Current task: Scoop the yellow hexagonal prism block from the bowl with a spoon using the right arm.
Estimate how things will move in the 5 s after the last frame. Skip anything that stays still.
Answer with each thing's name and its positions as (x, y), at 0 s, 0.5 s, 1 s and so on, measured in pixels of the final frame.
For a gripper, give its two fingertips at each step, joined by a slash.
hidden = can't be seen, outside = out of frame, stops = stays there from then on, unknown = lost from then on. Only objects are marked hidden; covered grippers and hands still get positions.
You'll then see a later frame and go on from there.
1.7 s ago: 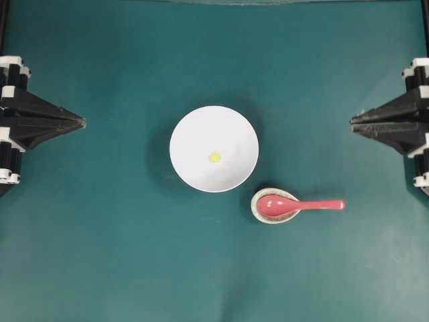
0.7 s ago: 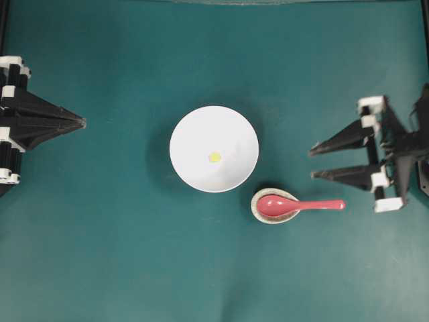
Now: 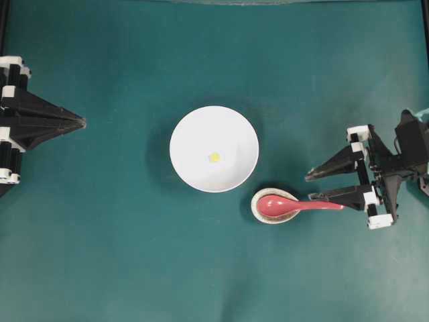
red spoon: (296, 205) (296, 205) (296, 205) (296, 205) (296, 205) (296, 205) (296, 205) (295, 206) (291, 193) (280, 174) (267, 160)
robot's right gripper: (318, 204)/(310, 168) (314, 212)/(309, 178) (313, 221)/(308, 186) (311, 220)/(308, 187) (313, 222)/(309, 188) (313, 222)/(309, 189) (312, 220)/(309, 187) (310, 215)/(308, 193) (309, 207)/(306, 183) (297, 182)/(296, 158) (283, 164)/(285, 141)

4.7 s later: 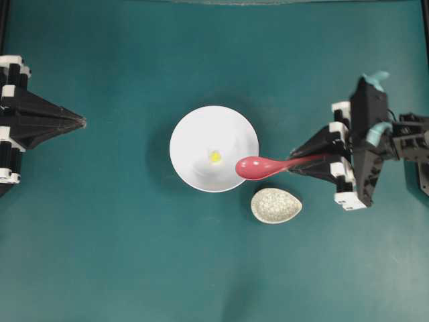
red spoon: (275, 166) (262, 157) (244, 156) (242, 147) (243, 151) (233, 154) (226, 154) (220, 154) (215, 153) (213, 152) (211, 151)
yellow hexagonal block: (214, 157) (214, 157) (214, 157) (214, 157) (214, 157) (206, 156) (197, 154) (190, 152) (185, 150) stops
robot's right gripper: (292, 175)/(293, 151) (277, 163)/(279, 141) (256, 164)/(258, 142) (255, 155)/(259, 133) (254, 159)/(258, 137) (243, 161)/(247, 140) (234, 163)/(238, 142) (229, 162)/(234, 141) (226, 161)/(230, 140) (223, 160)/(228, 139) (221, 159)/(225, 138)

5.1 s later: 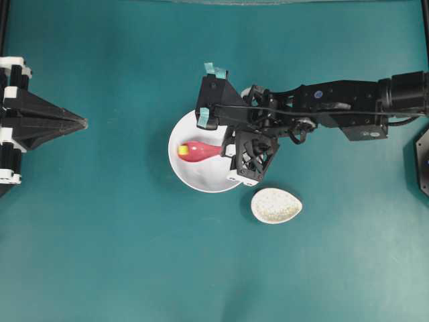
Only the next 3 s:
red spoon: (210, 151) (208, 150) (213, 149) (220, 145) (223, 135) (229, 126) (232, 122)
yellow hexagonal block: (183, 150) (188, 152) (193, 151) (198, 148) (200, 138) (205, 129) (208, 125)
robot's right gripper: (220, 159)/(225, 138) (218, 158)/(223, 138) (224, 158)/(228, 137) (231, 153)/(235, 132) (237, 144)/(241, 121) (247, 133)/(251, 108) (248, 130)/(252, 106)

